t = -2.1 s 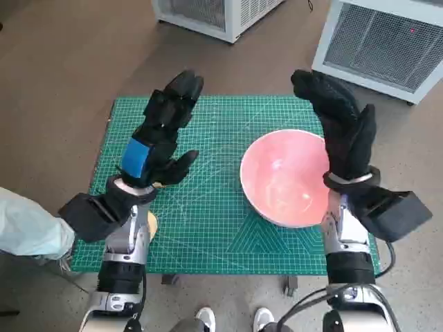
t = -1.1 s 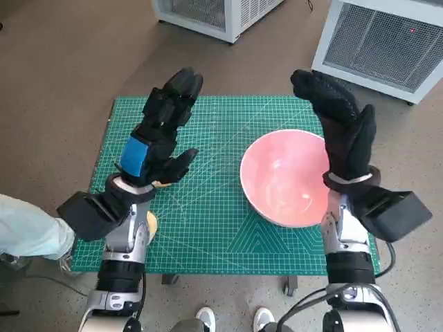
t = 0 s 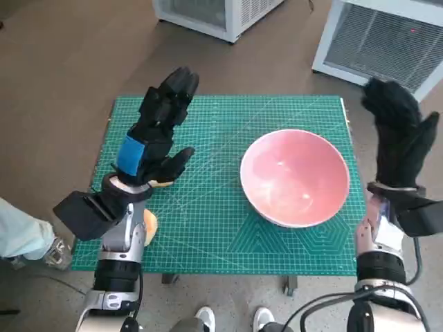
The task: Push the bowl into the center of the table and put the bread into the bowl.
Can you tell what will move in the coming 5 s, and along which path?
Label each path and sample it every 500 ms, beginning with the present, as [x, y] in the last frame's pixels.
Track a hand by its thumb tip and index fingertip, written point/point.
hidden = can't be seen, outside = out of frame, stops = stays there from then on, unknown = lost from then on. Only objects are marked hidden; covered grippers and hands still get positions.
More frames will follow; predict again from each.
pink bowl: [294, 178] [294, 178] [294, 178] [276, 172] [257, 172] [239, 172] stops
hand on the left: [192, 150]/[196, 76] [189, 150]/[193, 76] [186, 149]/[189, 78] [182, 154]/[182, 82] [170, 159]/[168, 88] [164, 160]/[158, 90] [163, 159]/[157, 87] [175, 158]/[171, 84] [193, 151]/[190, 68] [211, 153]/[218, 60] [180, 157]/[190, 72]
hand on the right: [435, 114]/[371, 82] [426, 128]/[377, 110] [395, 136]/[356, 126] [363, 129]/[332, 122] [344, 119]/[313, 113] [323, 109]/[292, 106] [329, 94]/[297, 92] [345, 74]/[301, 62] [351, 88]/[286, 63] [353, 103]/[279, 73] [353, 104]/[278, 73]

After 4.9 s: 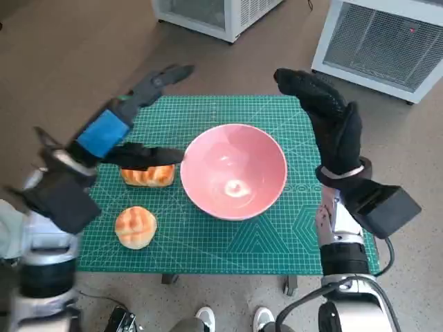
oblong golden bread: [147, 172] [147, 172] [147, 172] hidden hidden hidden hidden [186, 139] [237, 157] [240, 170] [237, 178]
hand on the left: [182, 156]/[192, 68] [166, 165]/[180, 93] [150, 174]/[168, 118] [149, 178]/[164, 129] [151, 179]/[161, 138] [153, 181]/[159, 146] [161, 167]/[175, 133] [180, 156]/[205, 121] [225, 171]/[259, 139] [229, 184]/[260, 150] [217, 189]/[250, 137]
hand on the right: [353, 104]/[278, 73] [352, 103]/[279, 73] [352, 101]/[279, 72] [353, 100]/[280, 71] [355, 99]/[280, 71] [356, 98]/[281, 70] [359, 98]/[283, 69] [360, 98]/[284, 69] [360, 102]/[284, 72] [363, 104]/[287, 75] [364, 106]/[287, 76]

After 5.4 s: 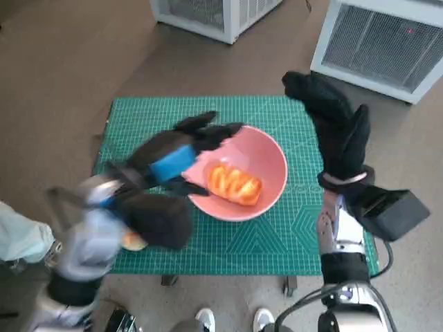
round bread bun: [136, 228] [136, 228] [136, 228] [136, 228] [136, 227] [135, 223] [134, 219] [138, 191] [162, 143] [213, 142] [239, 153]
hand on the left: [207, 193]/[242, 127] [147, 197]/[169, 114] [118, 223]/[143, 144] [124, 242]/[152, 176] [128, 245]/[158, 199] [130, 241]/[156, 201] [132, 237]/[153, 202] [137, 213]/[158, 173] [163, 167]/[186, 120] [210, 164]/[238, 121] [234, 173]/[263, 136]
hand on the right: [364, 107]/[287, 76] [356, 106]/[280, 77] [350, 104]/[274, 77] [342, 101]/[267, 77] [340, 100]/[264, 75] [342, 100]/[265, 75] [345, 101]/[266, 75] [349, 100]/[269, 74] [348, 102]/[270, 76] [352, 103]/[275, 76] [357, 105]/[280, 77]

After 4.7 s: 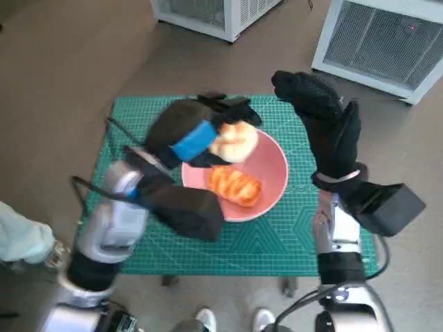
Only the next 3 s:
round bread bun: [233, 141] [243, 160] [245, 167] [263, 167] [261, 163] [244, 160] [242, 160]
hand on the left: [228, 163]/[260, 122] [237, 179]/[266, 146] [235, 186]/[270, 138] [230, 170]/[247, 97] [213, 147]/[206, 65] [194, 143]/[184, 68] [192, 148]/[189, 73]
hand on the right: [354, 103]/[277, 75] [359, 106]/[282, 79] [362, 108]/[285, 78] [361, 106]/[286, 78] [360, 103]/[285, 74] [360, 97]/[284, 67] [358, 96]/[283, 68]

